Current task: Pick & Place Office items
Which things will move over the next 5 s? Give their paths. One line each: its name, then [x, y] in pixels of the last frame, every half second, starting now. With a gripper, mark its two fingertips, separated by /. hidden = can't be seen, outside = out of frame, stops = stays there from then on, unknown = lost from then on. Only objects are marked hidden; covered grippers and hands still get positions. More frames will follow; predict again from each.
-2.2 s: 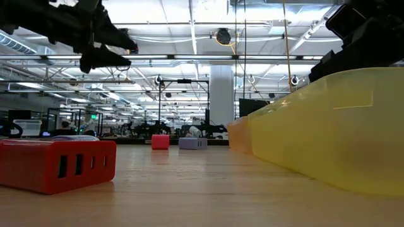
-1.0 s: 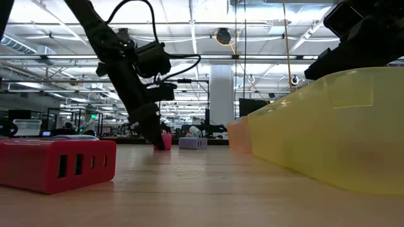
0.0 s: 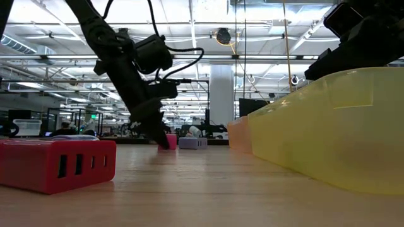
small red plug charger: [167, 142] [172, 143] [193, 105] [205, 70] [205, 49] [205, 46] [205, 45] [213, 48] [237, 45] [282, 31] [309, 23]
robot's left gripper: [168, 145]/[169, 146] [173, 142]/[175, 143] [188, 121]/[190, 119] [208, 73]/[209, 61] [208, 57]/[207, 38] [208, 53]/[207, 33] [209, 53]/[208, 30] [207, 48]/[203, 24] [180, 69]/[179, 55] [158, 86]/[162, 82] [126, 65]/[127, 58]
robot's right gripper: [315, 77]/[304, 85] [315, 76]/[303, 85] [303, 78]/[295, 85] [278, 77]/[273, 80] [226, 76]/[224, 67] [206, 58]/[201, 50] [206, 57]/[203, 52] [207, 58]/[204, 57] [238, 45]/[232, 49] [282, 46]/[275, 55] [315, 27]/[304, 39]

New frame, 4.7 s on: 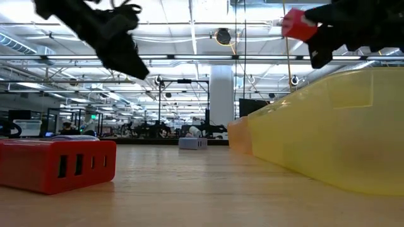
small red plug charger: [299, 25] [315, 22] [317, 32] [315, 46] [313, 61] [305, 67] [296, 84] [293, 88] [293, 88] [292, 93] hidden
robot's left gripper: [148, 76]/[151, 71] [117, 64]/[116, 56] [110, 72]/[109, 64] [110, 74]/[109, 68] stops
robot's right gripper: [301, 28]/[291, 40] [323, 26]/[311, 39] [323, 28]/[311, 40] [321, 43]/[310, 55] [315, 63]/[304, 73] [306, 68]/[295, 77] [296, 90]/[286, 97] [296, 94]/[286, 101] stops

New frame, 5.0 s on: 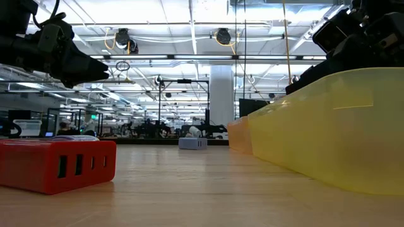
lavender multi-port USB charger: [193, 143] [193, 143] [193, 143] [193, 143] [193, 143] [193, 143] [177, 143] [158, 143] [139, 143] stops
robot's left gripper: [109, 75]/[109, 68] [109, 75]/[109, 66] [109, 77]/[111, 63] [122, 69]/[122, 52] [168, 83]/[178, 74] [193, 119]/[203, 118] [173, 138]/[181, 141] [128, 107]/[135, 107] [149, 105]/[154, 103] [147, 105]/[152, 102] [133, 112]/[153, 108]
robot's right gripper: [297, 91]/[283, 101] [295, 92]/[283, 101] [295, 92]/[283, 101] [292, 92]/[281, 101] [288, 92]/[278, 102] [288, 91]/[279, 102] [287, 87]/[278, 98] [287, 88]/[278, 99] stops

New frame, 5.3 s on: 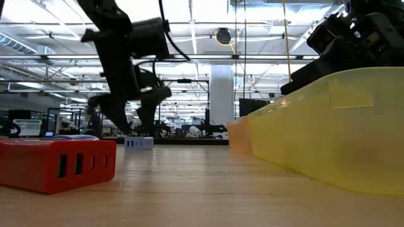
lavender multi-port USB charger: [139, 143] [139, 143] [140, 143] [140, 143] [153, 123] [174, 88] [196, 30] [200, 15] [204, 7] [206, 8] [207, 12]
robot's left gripper: [131, 133]/[152, 133] [129, 146]/[150, 148] [131, 144]/[151, 148] [126, 146]/[147, 149] [133, 144]/[146, 147] [168, 96]/[177, 88] [198, 40]/[198, 15] [198, 30]/[197, 2] [203, 22]/outside [214, 25]/outside [214, 36]/outside
robot's right gripper: [288, 90]/[278, 100] [288, 90]/[278, 100] [288, 91]/[278, 101] [288, 91]/[278, 101] [288, 91]/[278, 101] [277, 86]/[271, 93] [246, 62]/[243, 57] [216, 27]/[213, 21] [217, 15]/[212, 11] [217, 18]/[213, 15] [216, 24]/[212, 23]

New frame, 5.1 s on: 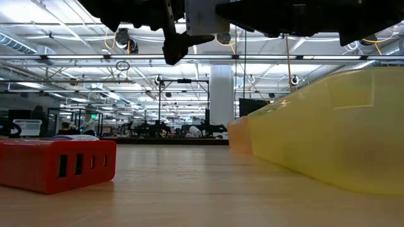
lavender multi-port USB charger: [208, 13] [239, 9] [269, 12] [299, 22] [314, 46] [320, 79] [320, 86] [319, 87] [319, 89] hidden hidden
robot's left gripper: [213, 34]/outside [202, 63]/[204, 32] [205, 62]/[212, 36] [184, 44]/[186, 21] [134, 25]/[130, 4] [130, 41]/[129, 20] [130, 42]/[129, 19] stops
robot's right gripper: [217, 22]/[213, 22] [235, 10]/[229, 16] [287, 12]/[276, 23] [312, 24]/[299, 36] [305, 66]/[296, 74] [292, 106]/[286, 110] [290, 116]/[284, 120] [289, 117]/[284, 120] [288, 114]/[282, 117] [286, 105]/[278, 110] [287, 104]/[278, 111]

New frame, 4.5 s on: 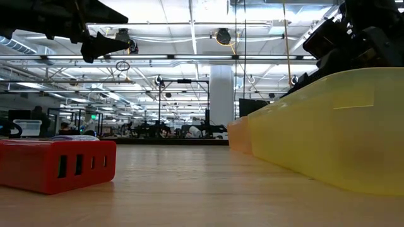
red multi-port USB charger: [53, 166] [53, 166] [53, 166] [53, 166] [53, 166] [52, 166] [74, 160] [114, 149] [114, 146] [117, 146] [122, 145]
purple and white item: [71, 151] [71, 151] [71, 151] [71, 151] [71, 151] [69, 149] [45, 151] [15, 154] [9, 155] stops
robot's left gripper: [130, 43]/[129, 20] [130, 44]/[129, 20] [131, 50]/[131, 26] [142, 34]/outside [146, 59]/[115, 18] [112, 139]/[71, 118] [111, 161]/[95, 165] [115, 134]/[127, 141] [94, 135]/[118, 135] [118, 135]/[127, 130] [133, 126]/[154, 121]

